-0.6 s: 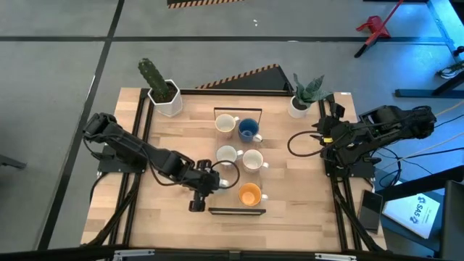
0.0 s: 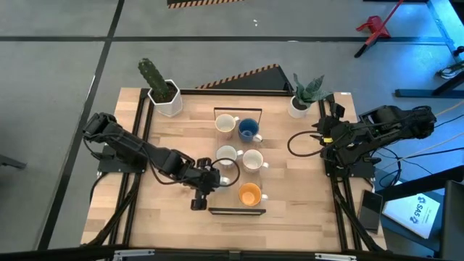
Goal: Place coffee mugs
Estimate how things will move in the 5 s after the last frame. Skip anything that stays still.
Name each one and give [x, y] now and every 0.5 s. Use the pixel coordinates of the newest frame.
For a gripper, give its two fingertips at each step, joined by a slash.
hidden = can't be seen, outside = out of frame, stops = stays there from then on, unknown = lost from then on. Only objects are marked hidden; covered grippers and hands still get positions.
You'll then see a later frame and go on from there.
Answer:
white coffee mug: [215, 178] [217, 182] [220, 186] [221, 188] [221, 190] [221, 192] [223, 192] [224, 193] [225, 192] [225, 196] [225, 196]
robot's left gripper: [214, 190]/[214, 190] [215, 192]/[215, 193] [217, 192]/[217, 195] [219, 197]/[218, 201] [218, 199]/[217, 202] [216, 206]/[215, 207] [220, 201]/[220, 202] [219, 204]/[218, 205] [221, 202]/[220, 203] [219, 206]/[219, 207] [221, 202]/[219, 207]

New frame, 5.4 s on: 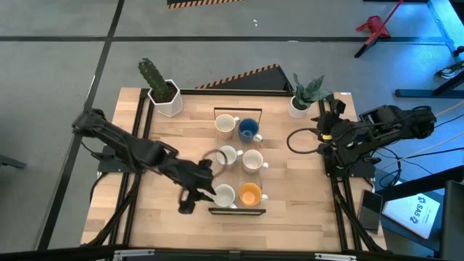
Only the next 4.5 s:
robot's left gripper: [216, 196]/[214, 202] [198, 167]/[194, 173] [171, 146]/[168, 151] [170, 162]/[166, 166] [176, 165]/[172, 169] [180, 161]/[178, 165] stops
robot's right gripper: [309, 130]/[311, 121] [301, 126]/[302, 117] [344, 115]/[346, 105] [300, 156]/[300, 148] [293, 163]/[292, 155] stops

